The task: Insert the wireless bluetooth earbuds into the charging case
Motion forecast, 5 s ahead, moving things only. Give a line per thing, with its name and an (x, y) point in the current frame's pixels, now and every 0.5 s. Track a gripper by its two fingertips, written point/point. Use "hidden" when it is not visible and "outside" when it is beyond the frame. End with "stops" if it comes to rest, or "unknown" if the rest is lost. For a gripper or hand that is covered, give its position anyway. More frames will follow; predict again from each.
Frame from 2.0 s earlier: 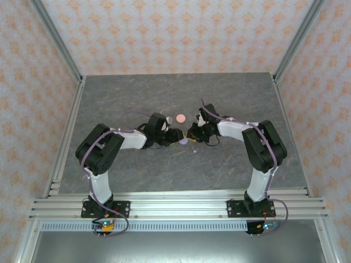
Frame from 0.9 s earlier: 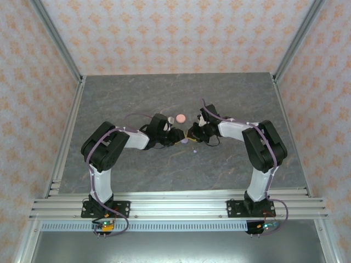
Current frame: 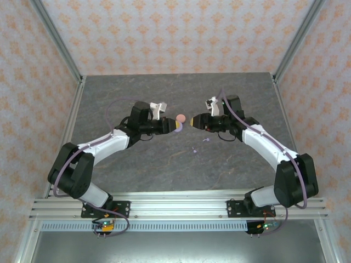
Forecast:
robot's left gripper: (176, 125)/(178, 125) (178, 120)/(180, 121) (181, 122)/(182, 122) (182, 121)/(183, 122) (181, 122)/(183, 123) (181, 124)/(184, 126) (182, 125)/(184, 127) (182, 125)/(183, 127) (182, 129)/(184, 131) (182, 130)/(184, 133) (184, 132)/(185, 135)
robot's right gripper: (191, 123)/(196, 124) (188, 123)/(191, 123) (185, 123)/(187, 122) (184, 123)/(186, 122) (185, 122)/(186, 122) (185, 121)/(185, 120) (184, 122)/(185, 122) (185, 122)/(189, 120) (187, 126)/(194, 123) (187, 132)/(193, 129) (187, 131)/(193, 127)

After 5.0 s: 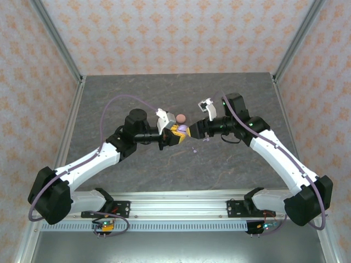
robot's right gripper: (187, 131)/(194, 127) (189, 125)/(197, 122) (205, 121)/(215, 121) (204, 140)/(210, 140) (206, 144)/(208, 144) (208, 139)/(209, 139) (209, 136)/(212, 136) (206, 134)/(213, 135) (205, 134)/(210, 135) stops

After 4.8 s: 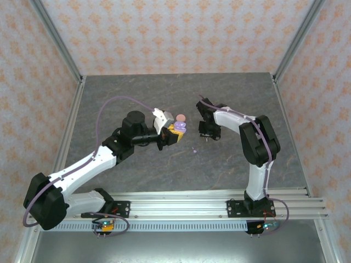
purple earbud: (207, 139) (207, 139) (205, 136) (200, 129) (193, 124) (188, 121) (186, 120) stops
robot's left gripper: (181, 131)/(182, 133) (180, 130)/(182, 133) (180, 130)/(182, 132) (177, 131)/(179, 133) (178, 128)/(180, 130) (179, 127)/(181, 129) (180, 127)/(182, 129) (182, 124)/(184, 126) stops
robot's right gripper: (205, 136)/(210, 136) (206, 136)/(209, 136) (205, 135)/(208, 136) (200, 124)/(203, 125) (193, 118)/(195, 119) (188, 115)/(190, 116) (186, 114)/(188, 115) stops

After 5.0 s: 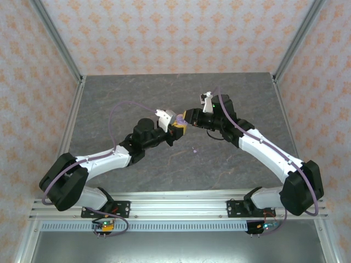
purple charging case: (182, 122) (181, 122) (181, 122) (178, 126) (175, 131) (173, 135) stops
purple earbud: (184, 121) (183, 122) (183, 122) (181, 126) (178, 131) (176, 135) stops
robot's left gripper: (183, 124)/(185, 126) (182, 124)/(185, 126) (182, 125)/(184, 127) (179, 127)/(181, 129) (176, 136)/(178, 139) (174, 138)/(176, 141) stops
robot's right gripper: (184, 115)/(186, 116) (183, 118)/(186, 119) (182, 119)/(189, 121) (197, 122)/(206, 124) (195, 141)/(200, 142) (193, 152)/(196, 153) (193, 156)/(194, 156) (198, 151)/(198, 151) (199, 149)/(200, 149) (195, 144)/(201, 144) (193, 145)/(200, 146)

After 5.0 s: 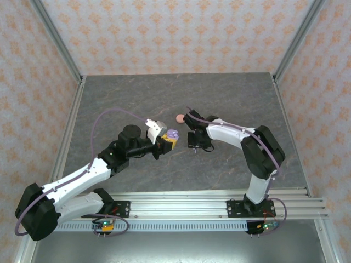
purple charging case: (172, 136) (172, 136) (172, 136) (171, 137) (170, 137) (170, 137) (171, 137) (178, 139) (182, 136) stops
purple earbud: (175, 135) (175, 135) (175, 135) (174, 136) (173, 137) (173, 137) (174, 137) (180, 139) (184, 136) (185, 135) hidden
purple earbud: (195, 150) (195, 150) (195, 150) (195, 150) (194, 150) hidden hidden (183, 135) (182, 134) stops
robot's left gripper: (173, 139)/(175, 141) (173, 138)/(175, 141) (173, 138)/(175, 141) (173, 138)/(175, 141) (172, 138)/(174, 141) (171, 139)/(173, 142) (172, 139)/(174, 141) (178, 143)/(180, 145) (184, 138)/(186, 140) stops
robot's right gripper: (193, 145)/(200, 146) (192, 146)/(198, 146) (192, 147)/(198, 147) (193, 147)/(196, 147) (193, 147)/(196, 147) (191, 141)/(193, 141) (188, 133)/(190, 133) (184, 127)/(187, 127) stops

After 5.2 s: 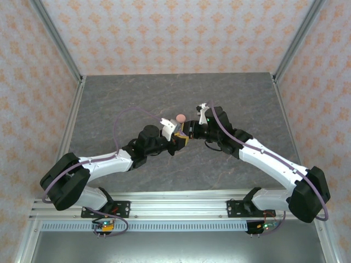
purple charging case: (183, 134) (183, 134) (184, 134) (183, 134) (183, 134) (183, 134) (182, 135) (182, 141) (182, 144) stops
purple earbud: (182, 133) (182, 133) (182, 133) (182, 133) (181, 133) (181, 133) (180, 134) (180, 140) (181, 144) stops
robot's left gripper: (185, 136)/(187, 138) (185, 136)/(187, 138) (186, 136)/(188, 138) (185, 136)/(188, 138) (185, 136)/(188, 138) (185, 136)/(187, 138) (183, 138)/(185, 140) (181, 143)/(183, 146) (181, 147)/(183, 150) stops
robot's right gripper: (183, 126)/(185, 126) (183, 126)/(186, 126) (183, 127)/(185, 127) (184, 129)/(186, 129) (183, 129)/(187, 129) (182, 130)/(187, 129) (185, 127)/(191, 127) (184, 129)/(189, 130) (182, 133)/(185, 133) (179, 135)/(182, 136) (179, 136)/(182, 136)

